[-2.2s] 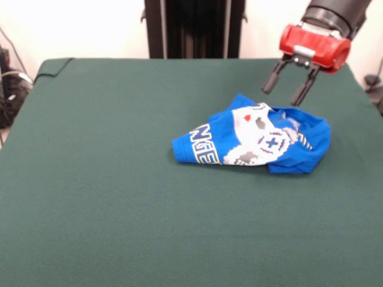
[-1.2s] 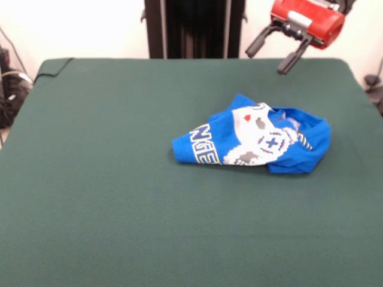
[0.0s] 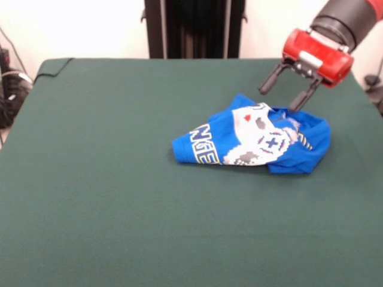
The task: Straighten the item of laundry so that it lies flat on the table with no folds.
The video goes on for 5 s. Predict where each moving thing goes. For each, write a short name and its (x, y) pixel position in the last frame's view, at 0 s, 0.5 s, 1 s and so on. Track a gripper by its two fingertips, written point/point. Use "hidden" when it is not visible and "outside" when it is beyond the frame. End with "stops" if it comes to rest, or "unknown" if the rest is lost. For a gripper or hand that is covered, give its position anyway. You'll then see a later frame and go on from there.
gripper: (289, 108)/(267, 95) (302, 129)/(280, 115) (309, 149)/(287, 135) (296, 150)/(278, 136) (305, 147)/(287, 133) (322, 144)/(303, 130) (333, 144)/(314, 131) (331, 148)/(312, 135) (324, 147)/(306, 134) (324, 147)/(306, 135) (322, 145)/(310, 137)

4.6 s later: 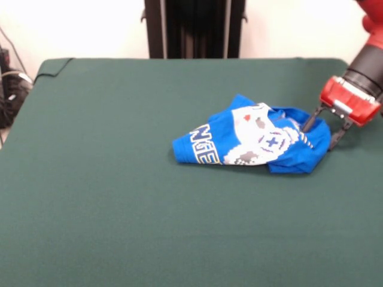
blue printed T-shirt: (256, 138) (255, 138) (254, 138) (250, 134) (243, 116) (220, 82) (219, 32) (190, 15) (179, 10) (225, 16) (198, 43)
gripper: (325, 148)/(307, 135) (320, 144)/(312, 138) (313, 138)/(313, 138) (295, 110)/(295, 110) (274, 59)/(274, 59) (232, 23)/(232, 23) outside outside outside outside outside

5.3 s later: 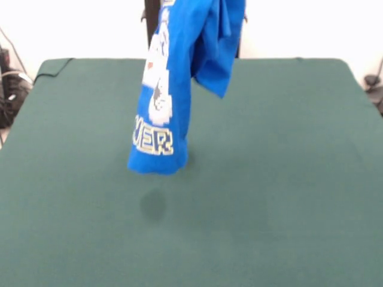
blue printed T-shirt: (183, 70) (176, 94) (158, 102) (133, 104) (84, 93) (44, 75) (59, 89) (93, 117) (108, 133) (143, 139) (179, 139)
gripper: outside (192, 0)/(192, 0) (172, 23)/(172, 23) (135, 28)/(135, 28) outside outside outside (101, 25)/(101, 25) (142, 62)/(142, 62) (203, 78)/(203, 78) (247, 78)/(247, 78)

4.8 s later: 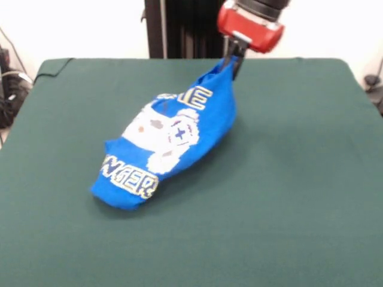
blue printed T-shirt: (170, 138) (192, 140) (204, 142) stops
gripper: (228, 78)/(228, 78) (262, 90)/(262, 90) (266, 105)/(266, 105) (272, 109)/(254, 96) (289, 100)/(272, 87) (292, 68)/(275, 54) (259, 39)/(242, 26) (159, 56)/(145, 46) (149, 80)/(132, 74) (158, 112)/(142, 107) (152, 120)/(138, 116)

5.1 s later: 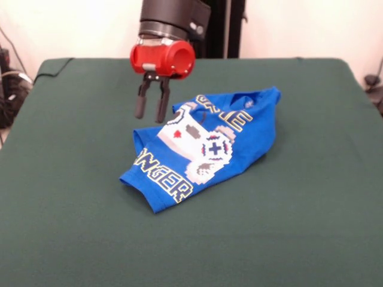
gripper: (157, 121)/(142, 117) (178, 130)/(162, 128) (190, 136)/(174, 133) (187, 133)/(171, 130) (176, 133)/(161, 130) (155, 132)/(142, 126) (148, 136)/(136, 130) (148, 135)/(136, 130) (144, 134)/(136, 131) (138, 132)/(138, 132) (134, 129)/(134, 129)

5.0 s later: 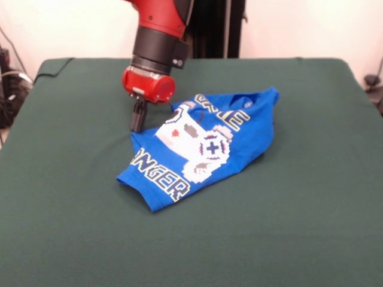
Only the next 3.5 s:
gripper: (134, 129)/(134, 129) (107, 99)/(107, 99) (95, 94)/(95, 94) (112, 106)/(99, 100) (132, 116)/(118, 110) (150, 131)/(137, 124) (150, 137)/(138, 130) (150, 137)/(137, 130)

